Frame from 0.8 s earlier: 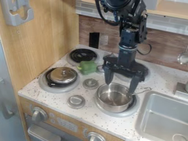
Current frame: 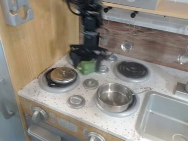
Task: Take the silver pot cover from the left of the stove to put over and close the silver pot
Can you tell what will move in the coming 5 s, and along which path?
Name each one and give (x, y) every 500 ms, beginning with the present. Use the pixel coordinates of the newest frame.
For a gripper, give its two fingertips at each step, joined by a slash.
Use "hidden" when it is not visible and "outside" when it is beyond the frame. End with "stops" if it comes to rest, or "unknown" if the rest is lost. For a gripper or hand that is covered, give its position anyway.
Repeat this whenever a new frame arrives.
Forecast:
silver pot lid: (63, 75) (63, 75) (63, 75) (63, 75) (64, 76) (68, 76) (84, 78) (100, 85) (115, 92) (115, 93) (116, 94)
black robot gripper: (75, 68)/(97, 72) (54, 69)/(74, 70) (51, 69)/(69, 70) (53, 70)/(70, 72) (57, 73)/(69, 74) (65, 75)/(71, 75) (81, 78)/(88, 78) (96, 83)/(103, 85) (111, 89)/(118, 91) (109, 86)/(120, 90) (107, 83)/(123, 89)

